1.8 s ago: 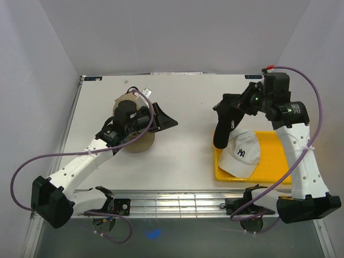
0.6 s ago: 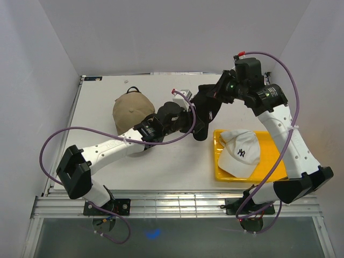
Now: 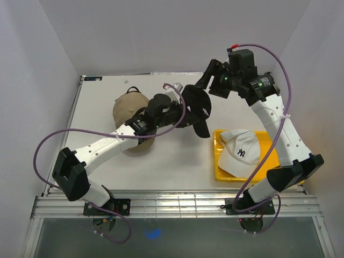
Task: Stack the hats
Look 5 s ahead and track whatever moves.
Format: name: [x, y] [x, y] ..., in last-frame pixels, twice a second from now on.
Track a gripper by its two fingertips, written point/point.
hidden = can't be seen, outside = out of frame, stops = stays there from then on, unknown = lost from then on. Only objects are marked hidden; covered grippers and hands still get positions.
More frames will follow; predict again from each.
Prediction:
black cap: [196, 109] [172, 89] [154, 80] [143, 81] [139, 82] [137, 82] [131, 84] [128, 89] [128, 94] [130, 101] [130, 106]
robot's left gripper: [198, 119]/[198, 119] [168, 85]/[168, 85] [151, 88]/[151, 88] [138, 89]/[138, 89] [135, 94]/[135, 94] [129, 96]/[129, 95] [125, 92]/[125, 92] [123, 97]/[123, 97] [124, 104]/[124, 104] [126, 113]/[126, 113] [127, 118]/[127, 117]
robot's right gripper: [196, 85]/[209, 91] [196, 82]/[205, 89] [174, 83]/[182, 91] [163, 86]/[169, 95] [157, 88]/[160, 96] [159, 84]/[159, 85] [150, 85]/[151, 86] [148, 92]/[148, 93] [149, 103]/[149, 103] [151, 109]/[151, 110] [152, 113]/[152, 114]

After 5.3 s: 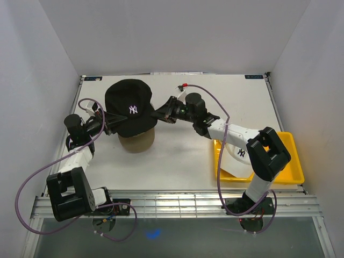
black cap: [130, 108] [126, 108] [126, 106] [127, 105] [129, 102] [131, 101] [132, 101] [131, 106] [130, 110] [129, 113] [128, 117]
robot's left gripper: [128, 120]/[127, 117] [127, 118]/[126, 114] [128, 118]/[126, 111] [130, 123]/[128, 116] [130, 123]/[128, 115] [130, 120]/[128, 114] [128, 118]/[128, 118] [126, 124]/[126, 124] [124, 130]/[124, 130] [124, 133]/[124, 133] [123, 137]/[123, 137]
robot's right gripper: [151, 115]/[151, 116] [146, 113]/[146, 114] [147, 112]/[147, 113] [149, 110]/[149, 111] [152, 104]/[152, 104] [154, 101]/[154, 101] [155, 108]/[155, 108] [152, 112]/[152, 113] [150, 117]/[150, 118] [150, 121]/[150, 121] [149, 127]/[149, 127]

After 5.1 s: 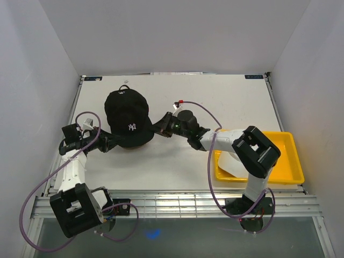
black cap: [128, 118] [127, 119] [126, 117] [122, 98] [120, 88] [120, 87] [123, 96] [124, 102] [125, 109] [126, 116] [125, 117]
robot's left gripper: [123, 138]/[123, 138] [121, 140]/[121, 140] [119, 135]/[119, 135] [113, 117]/[113, 116] [109, 101]/[109, 101] [111, 103]/[111, 103] [113, 109]/[113, 109] [114, 117]/[114, 117] [116, 126]/[116, 126] [119, 136]/[119, 136] [119, 137]/[119, 136]
robot's right gripper: [149, 129]/[149, 129] [147, 131]/[148, 131] [147, 129]/[147, 129] [143, 111]/[144, 111] [140, 94]/[140, 94] [140, 96]/[141, 96] [143, 105]/[143, 105] [144, 113]/[144, 113] [144, 119]/[145, 119] [146, 128]/[146, 128] [145, 129]/[145, 129]

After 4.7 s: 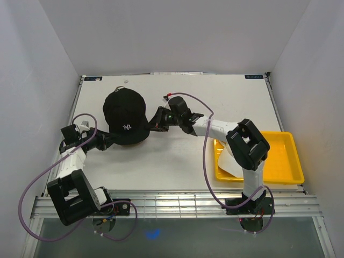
robot's left gripper: [119, 136]/[119, 136] [118, 137]/[118, 136] [115, 145]/[117, 136] [113, 145]/[115, 136] [114, 145]/[116, 137] [114, 157]/[118, 147] [110, 158]/[113, 149] [99, 139]/[103, 129] [93, 106]/[98, 96] [105, 100]/[112, 91] [108, 100]/[113, 92]
robot's right gripper: [145, 129]/[145, 129] [144, 129]/[145, 129] [145, 137]/[149, 140] [146, 140]/[151, 142] [147, 140]/[152, 142] [147, 134]/[152, 135] [150, 133]/[156, 135] [141, 100]/[150, 101] [139, 81]/[149, 82] [133, 91]/[142, 91] [136, 94]/[138, 94]

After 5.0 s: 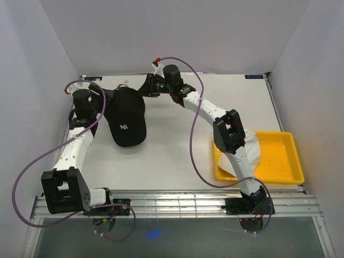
white cap: [239, 153] [239, 153] [239, 153] [239, 153] [239, 153] [239, 153] [239, 153] [239, 153] [242, 150] [245, 116] [226, 117]
robot's left gripper: [108, 100]/[113, 92] [109, 102]/[114, 94] [108, 106]/[114, 96] [104, 102]/[112, 92] [106, 92]/[115, 82] [142, 95]/[152, 90] [151, 110]/[161, 106] [152, 115]/[161, 112] [151, 118]/[161, 114] [156, 119]/[166, 115] [166, 120]/[173, 117]
robot's right gripper: [136, 94]/[138, 94] [138, 95]/[139, 95] [138, 96]/[139, 96] [138, 96]/[145, 97] [155, 84]/[164, 87] [221, 107]/[234, 112] [243, 143]/[253, 150] [243, 140]/[252, 147] [247, 141]/[247, 141] [253, 108]/[253, 108] [229, 102]/[229, 103]

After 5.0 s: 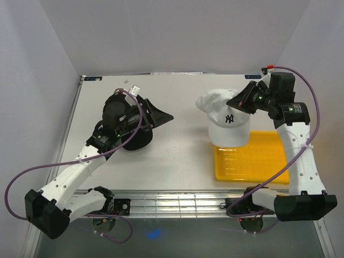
white cap: [226, 117] [201, 104] [191, 102] [181, 102] [143, 76] [128, 67] [126, 69] [124, 75] [121, 77] [119, 76] [122, 70]
robot's left gripper: [166, 120]/[173, 117] [174, 126]/[181, 124] [180, 123]/[187, 122] [186, 119]/[186, 119] [136, 74]/[136, 74] [133, 74]/[133, 74] [132, 76]/[132, 76] [130, 82]/[130, 82] [126, 85]/[126, 85] [125, 87]/[124, 86] [129, 94]/[120, 90]
robot's right gripper: [228, 102]/[229, 102] [204, 88]/[204, 88] [196, 87]/[196, 87] [192, 86]/[194, 88] [191, 80]/[200, 88] [170, 81]/[177, 90] [151, 71]/[156, 83] [142, 75]/[144, 83] [138, 79]/[139, 84] [135, 81]/[135, 81] [136, 75]/[136, 75]

